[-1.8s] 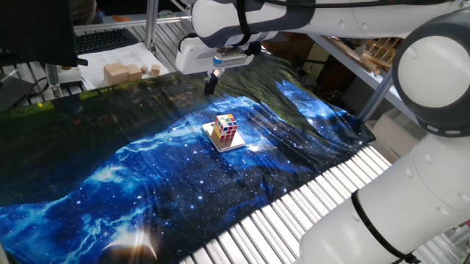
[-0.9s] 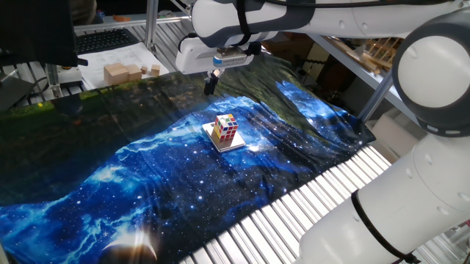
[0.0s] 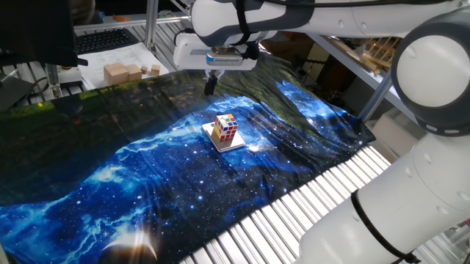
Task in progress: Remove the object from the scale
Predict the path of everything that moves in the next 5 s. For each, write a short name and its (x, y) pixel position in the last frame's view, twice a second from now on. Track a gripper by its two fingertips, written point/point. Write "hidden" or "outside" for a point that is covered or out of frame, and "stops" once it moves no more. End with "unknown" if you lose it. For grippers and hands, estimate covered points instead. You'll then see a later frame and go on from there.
robot gripper: (206, 95)/(211, 95) (207, 92)/(212, 92) (208, 90)/(213, 90) (211, 89)/(216, 89) (214, 88)/(218, 88) (214, 88)/(219, 88) (214, 88)/(219, 88) (215, 88)/(219, 88) (217, 89)/(221, 89) (220, 90)/(224, 91) (223, 94)/(228, 94)

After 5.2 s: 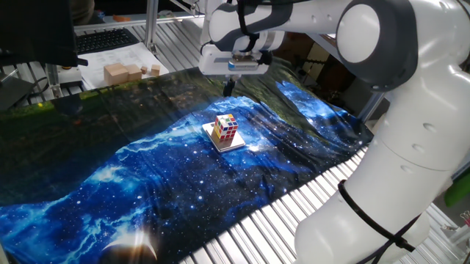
robot gripper: (225, 95)/(229, 95) (224, 101)/(228, 101) (224, 103)/(228, 103) (224, 105)/(228, 105) (225, 106)/(229, 106) (226, 108)/(230, 108) (227, 110)/(231, 109) (228, 115)/(232, 114) (228, 118)/(232, 117) stops

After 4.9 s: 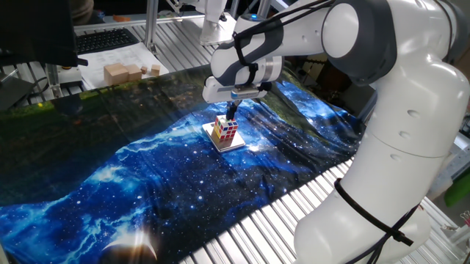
robot gripper: (228, 120)/(231, 119) (228, 120)/(231, 119) (222, 120)/(237, 118) (217, 121)/(241, 117) (215, 122)/(242, 117) (215, 123)/(241, 120) (214, 125)/(240, 121) stops

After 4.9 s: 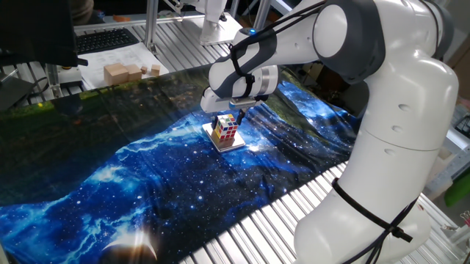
Rubik's cube: (226, 128) (226, 128) (225, 128) (220, 127) (216, 126) (213, 125) (208, 124) (206, 124) (206, 124) (199, 127) (190, 132)
robot gripper: (214, 128)/(239, 124) (216, 128)/(237, 124) (216, 128)/(234, 124) (212, 126)/(231, 124) (207, 124)/(227, 124) (203, 122)/(224, 124) (198, 121)/(219, 124) (196, 122)/(217, 124) (196, 123)/(217, 123) (189, 127)/(211, 126) (179, 132)/(202, 130)

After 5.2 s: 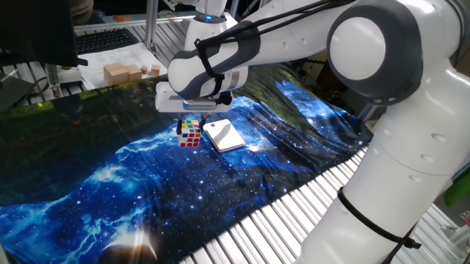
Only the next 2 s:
Rubik's cube: (189, 133) (186, 139) (184, 144) (183, 144) (178, 151)
robot gripper: (178, 133)/(201, 131) (176, 139)/(198, 136) (174, 144)/(195, 139) (173, 145)/(195, 139) (169, 146)/(199, 141)

